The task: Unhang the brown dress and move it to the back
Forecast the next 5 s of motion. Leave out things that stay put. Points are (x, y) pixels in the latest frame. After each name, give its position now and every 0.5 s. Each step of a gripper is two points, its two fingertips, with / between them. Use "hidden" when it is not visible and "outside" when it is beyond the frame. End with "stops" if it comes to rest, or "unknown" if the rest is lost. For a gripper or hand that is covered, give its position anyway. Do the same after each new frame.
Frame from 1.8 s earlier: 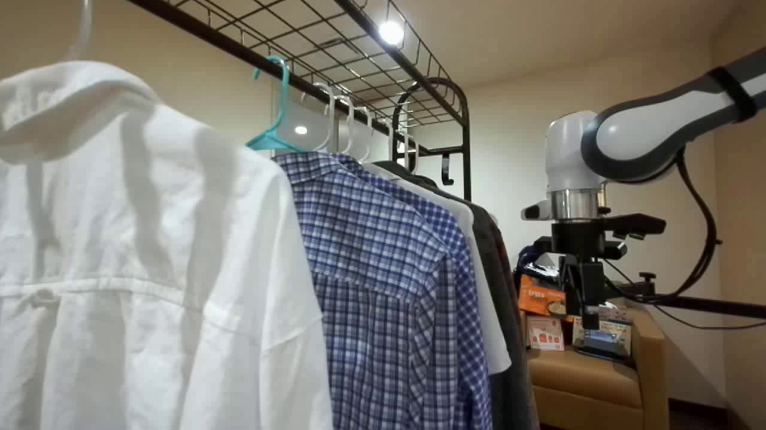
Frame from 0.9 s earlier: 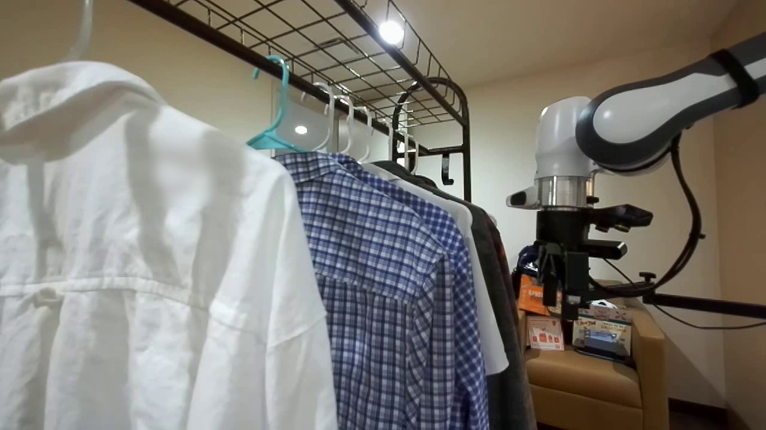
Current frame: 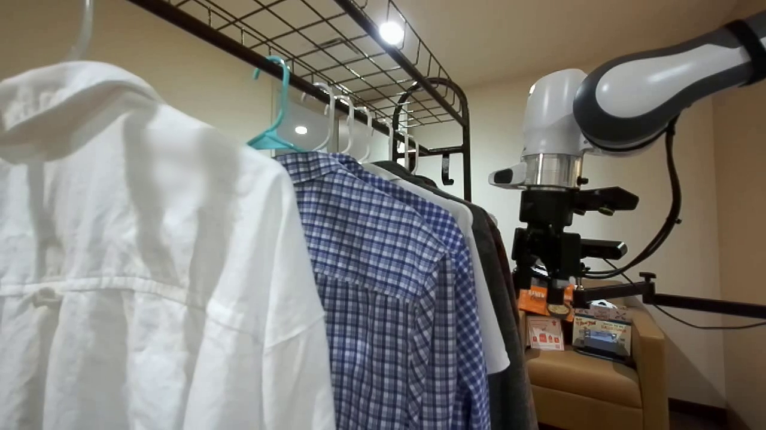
gripper: (526, 289)/(553, 303) (499, 249)/(537, 261) (476, 198)/(513, 210) (440, 146)/(471, 164) (438, 149)/(459, 163) (415, 156)/(420, 169) (414, 141)/(413, 151) (405, 134)/(397, 140) (389, 159)/(372, 162) (374, 162)/(362, 163) (366, 157)/(364, 157)

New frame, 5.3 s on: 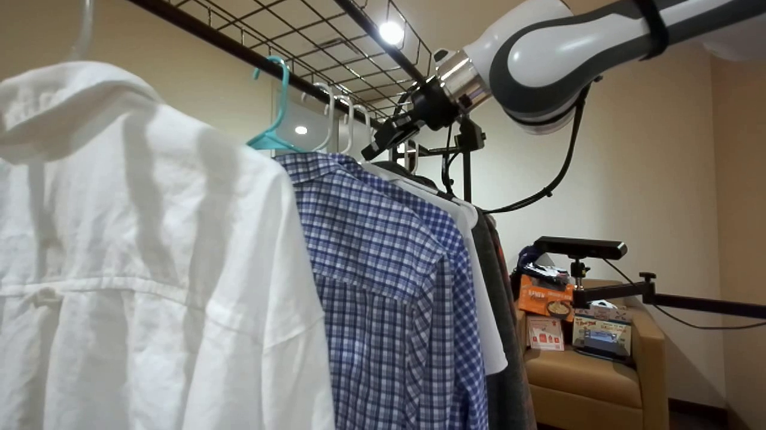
brown dress on white hanger: (395, 322) (403, 318) (421, 311) (447, 306) (478, 320) (492, 330) (498, 338) (551, 365) (568, 376) (558, 376) (550, 375)
gripper: (367, 156)/(366, 157) (372, 147)/(371, 147) (387, 131)/(385, 131) (412, 119)/(411, 119) (436, 131)/(436, 131) (446, 146)/(446, 146) (450, 152)/(451, 152) (512, 161)/(517, 160) (572, 161)/(581, 160) (565, 157)/(573, 156) (549, 64)/(556, 59)

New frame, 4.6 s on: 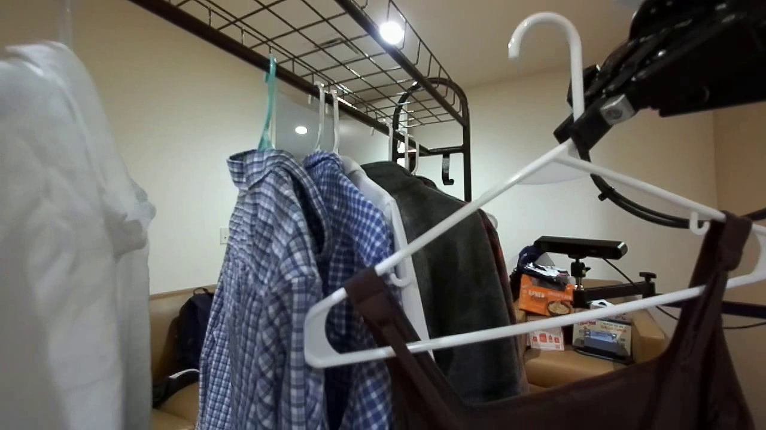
brown dress on white hanger: (557, 376) (548, 374) (539, 372) (542, 379) (590, 420) (568, 405) (516, 387) (499, 372) (488, 360) (465, 349) (443, 337)
gripper: (563, 145)/(571, 144) (547, 67)/(554, 62) (546, 82)/(553, 77) (535, 118)/(539, 115) (608, 140)/(617, 136) (627, 68)/(637, 59) (497, 87)/(496, 82) (500, 103)/(499, 99) (436, 46)/(433, 42) (407, 35)/(403, 31) (365, 69)/(358, 64)

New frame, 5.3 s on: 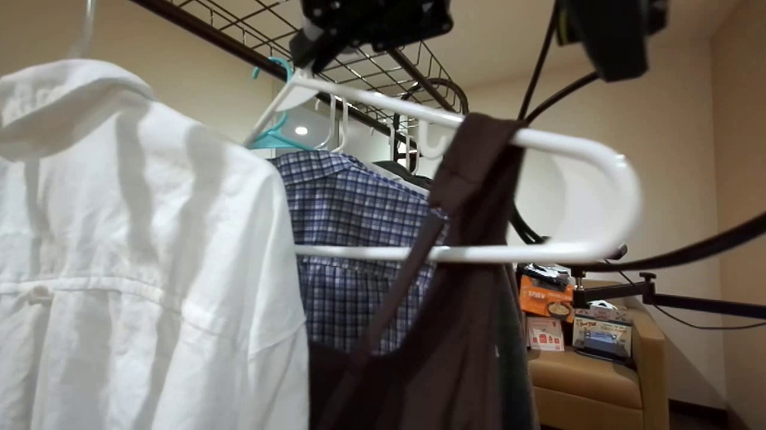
brown dress on white hanger: (383, 322) (321, 299) (326, 301) (295, 315) (274, 324) (271, 315) (259, 299) (250, 302) (253, 309) (243, 319) (238, 320)
gripper: (306, 60)/(297, 57) (282, 38)/(274, 35) (282, 71)/(275, 69) (253, 87)/(245, 86) (226, 119)/(219, 118) (222, 106)/(214, 104) (227, 36)/(219, 33) (226, 68)/(219, 67) (232, 101)/(225, 100) (253, 94)/(214, 87) (310, 67)/(240, 47)

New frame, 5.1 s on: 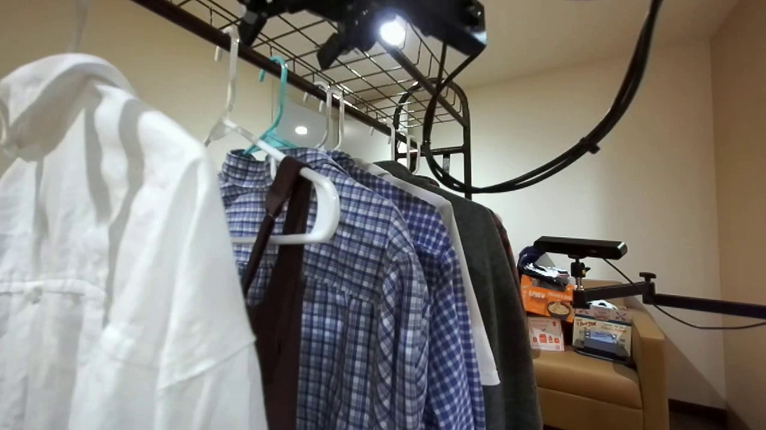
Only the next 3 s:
brown dress on white hanger: (237, 320) (245, 320) (242, 320) (252, 320) (259, 320) (254, 320) (249, 320)
gripper: (318, 63)/(247, 41) (398, 72)/(338, 52) (483, 72)/(439, 65) (485, 91)/(441, 87) (522, 140)/(484, 139) (580, 157)/(546, 156) (618, 174)/(586, 177)

